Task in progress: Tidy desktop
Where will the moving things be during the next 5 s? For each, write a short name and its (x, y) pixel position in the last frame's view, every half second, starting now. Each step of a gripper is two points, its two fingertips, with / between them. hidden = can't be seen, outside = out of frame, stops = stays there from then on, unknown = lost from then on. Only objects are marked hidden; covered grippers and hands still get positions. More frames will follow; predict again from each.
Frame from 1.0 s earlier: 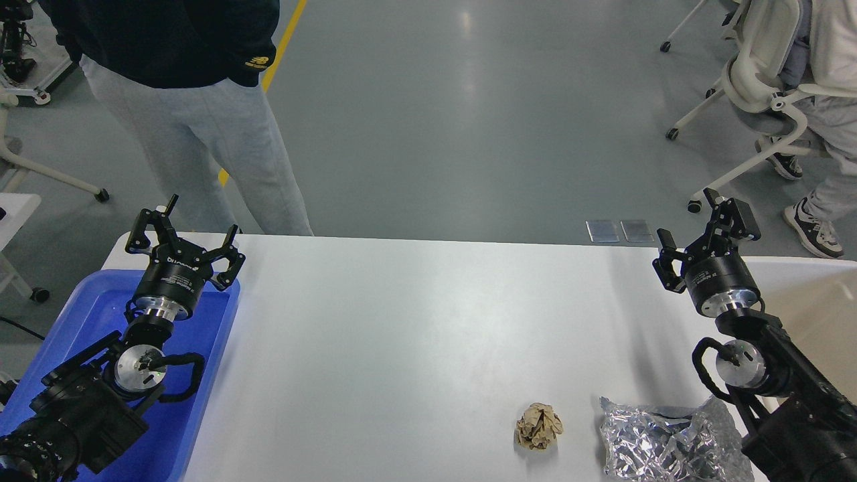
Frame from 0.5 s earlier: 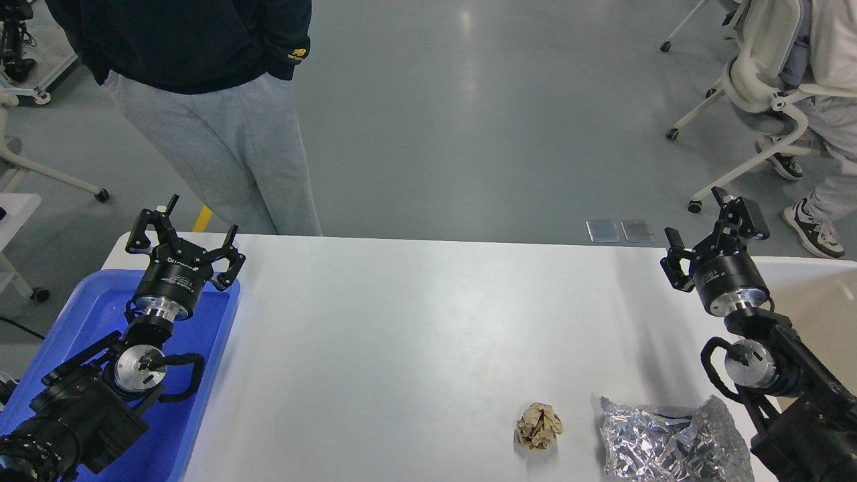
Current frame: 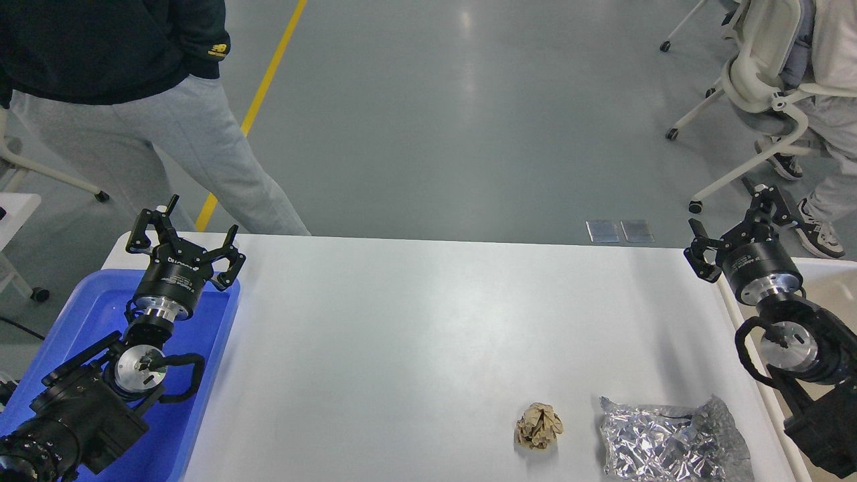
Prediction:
crumpled silver foil bag: (674, 443) (674, 443) (674, 443) (674, 443) (674, 443) (674, 443) (674, 443) (673, 444) (677, 435) (702, 388) (727, 342)
robot's right gripper: (759, 178)/(707, 214) (744, 193)/(710, 240) (718, 230)/(724, 275) (697, 319)/(736, 336) (699, 425)/(743, 414) (714, 433)/(762, 430) (705, 433)/(753, 435) (717, 430)/(717, 430) (715, 428)/(715, 428) (718, 400)/(718, 400) (775, 330)/(775, 330)

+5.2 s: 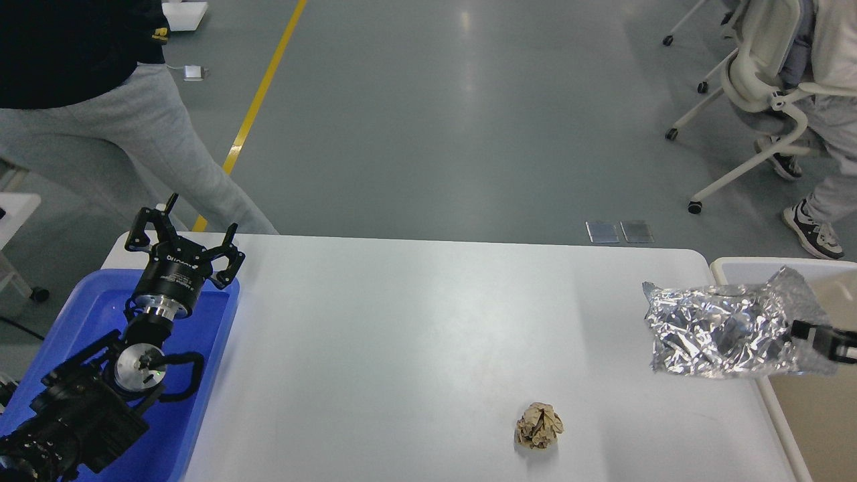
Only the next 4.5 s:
crumpled silver foil bag: (735, 327) (767, 275) (803, 251) (841, 252) (854, 287) (852, 323) (835, 348) (814, 363) hidden hidden
robot's right gripper: (793, 306)/(793, 306) (819, 258)/(819, 258) outside outside outside outside outside outside outside outside

